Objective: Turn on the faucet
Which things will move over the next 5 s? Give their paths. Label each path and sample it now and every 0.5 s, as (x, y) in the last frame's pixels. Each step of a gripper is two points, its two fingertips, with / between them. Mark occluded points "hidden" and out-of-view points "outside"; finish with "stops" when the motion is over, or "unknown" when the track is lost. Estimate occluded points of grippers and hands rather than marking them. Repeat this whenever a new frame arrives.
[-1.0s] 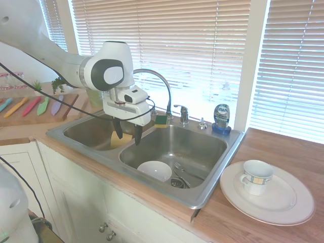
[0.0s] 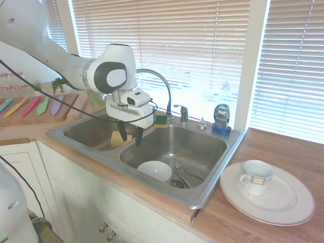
gripper: (139, 146)/(125, 140) (138, 146)/(128, 141) (134, 142)/(133, 141) (148, 129)/(148, 129) (166, 122)/(166, 122) (171, 119)/(171, 119) (175, 113)/(175, 113) (179, 109)/(179, 109) (178, 103)/(178, 103) (178, 103)/(178, 103) (171, 122)/(171, 122)

